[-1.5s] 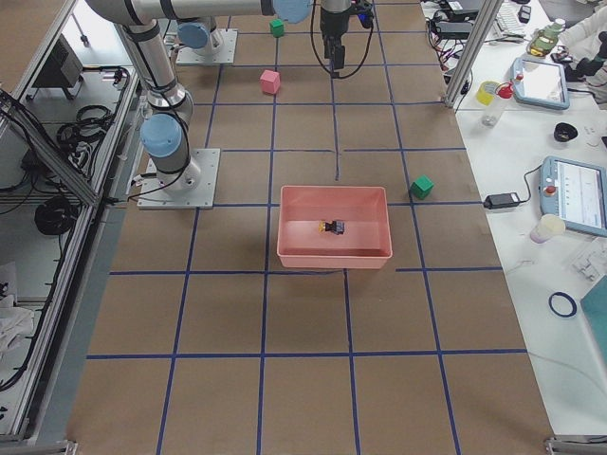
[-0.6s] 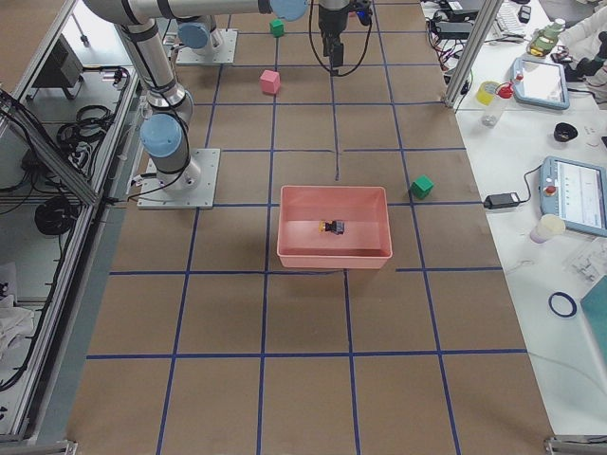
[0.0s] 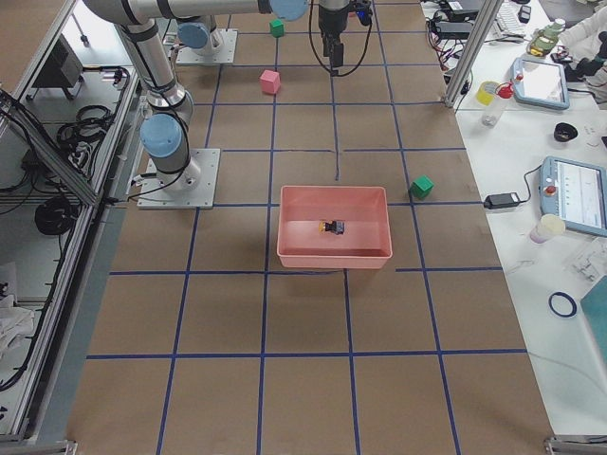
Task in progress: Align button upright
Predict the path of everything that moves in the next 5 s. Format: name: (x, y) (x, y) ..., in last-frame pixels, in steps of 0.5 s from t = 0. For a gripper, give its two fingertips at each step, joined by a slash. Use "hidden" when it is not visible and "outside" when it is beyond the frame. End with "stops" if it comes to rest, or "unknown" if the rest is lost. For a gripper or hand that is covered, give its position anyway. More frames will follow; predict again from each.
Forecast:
robot's right gripper: (328, 57)/(334, 76) (327, 58)/(334, 76) (328, 59)/(334, 77) (331, 67)/(336, 85) (340, 95)/(345, 116) (352, 131)/(355, 152) (355, 169)/(358, 191) (345, 191)/(346, 214) (336, 208)/(335, 231) (331, 213)/(330, 237) (326, 216)/(325, 239)

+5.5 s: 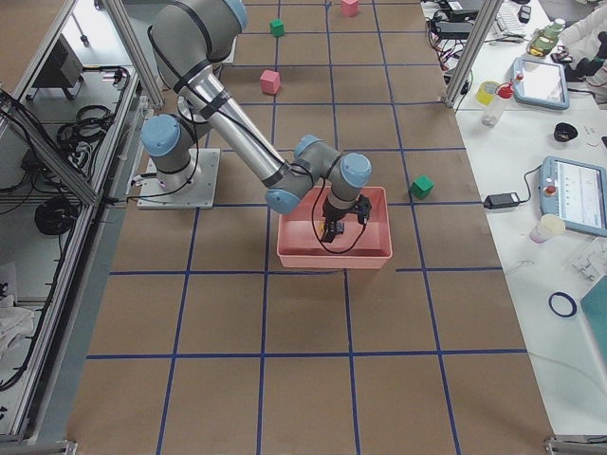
yellow-capped push button: (332, 227) (333, 228) (334, 228) (341, 220) (349, 173) (357, 124) (361, 91) (360, 83) (358, 86) (359, 90) (357, 91)
robot's right gripper: (325, 218)/(324, 241) (325, 224)/(323, 237) (327, 225)/(326, 233) (333, 218)/(332, 226) (351, 184)/(351, 192) (358, 126)/(357, 133) (354, 84)/(354, 91) (352, 82)/(353, 88) (351, 87)/(354, 93) stops

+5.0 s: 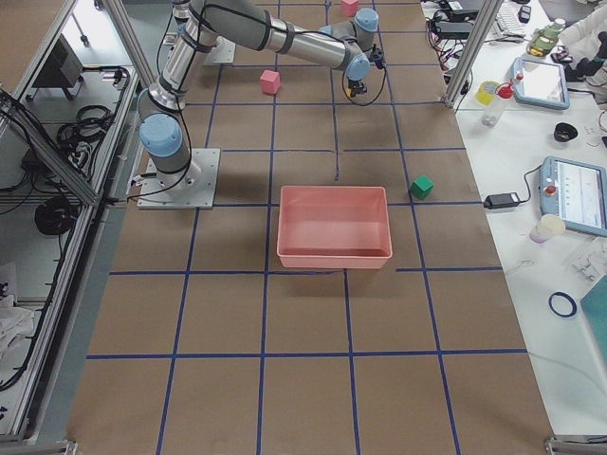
robot's left gripper: outside outside outside outside (336, 7)/(339, 20) (337, 38)/(339, 52) (335, 66)/(338, 81) (339, 81)/(341, 95) (340, 82)/(346, 94) (343, 85)/(349, 97) (346, 89)/(351, 100)
robot's right gripper: (351, 91)/(353, 96) (349, 93)/(351, 99) (347, 83)/(353, 97) (352, 72)/(357, 89) (354, 73)/(357, 92) (342, 70)/(346, 90) (339, 73)/(343, 93) (338, 72)/(343, 91) (339, 68)/(343, 87) (337, 64)/(341, 83) (336, 64)/(341, 83)

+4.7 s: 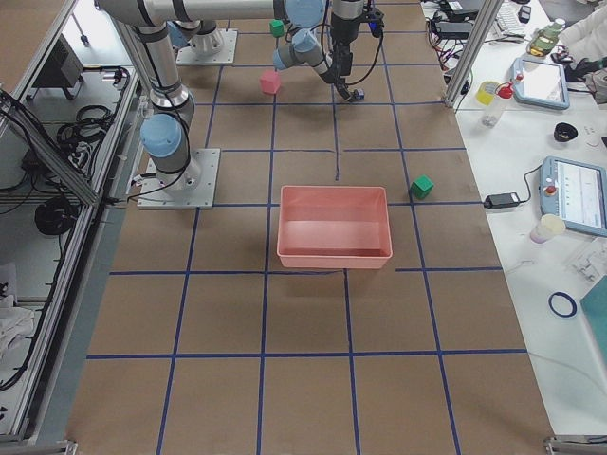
yellow-capped push button: (354, 96) (354, 96) (355, 92) (355, 87) (354, 81) (351, 78) (344, 79) (338, 80) (336, 87) (336, 92) (336, 94)
robot's left gripper: (345, 87)/(351, 99) (346, 89)/(350, 100) (349, 90)/(351, 96) (352, 82)/(354, 88) (351, 77)/(353, 83) (346, 73)/(349, 79) (336, 72)/(338, 78) (330, 74)/(335, 79) (332, 84)/(339, 88) (331, 86)/(339, 90) (330, 89)/(337, 93)

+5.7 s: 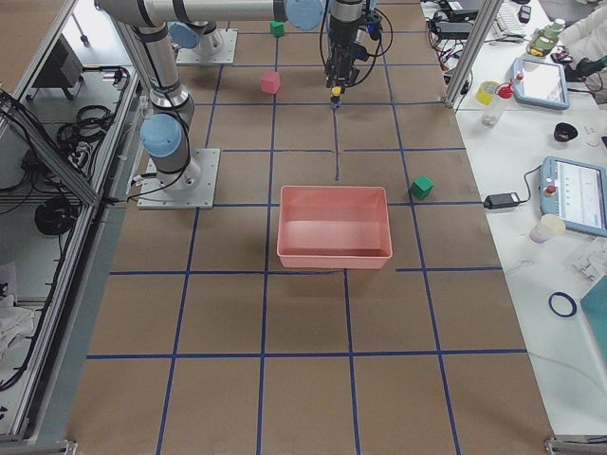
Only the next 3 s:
robot's left gripper: (328, 85)/(341, 91) (333, 63)/(349, 69) (327, 23)/(336, 31) outside/(320, 0) outside outside outside

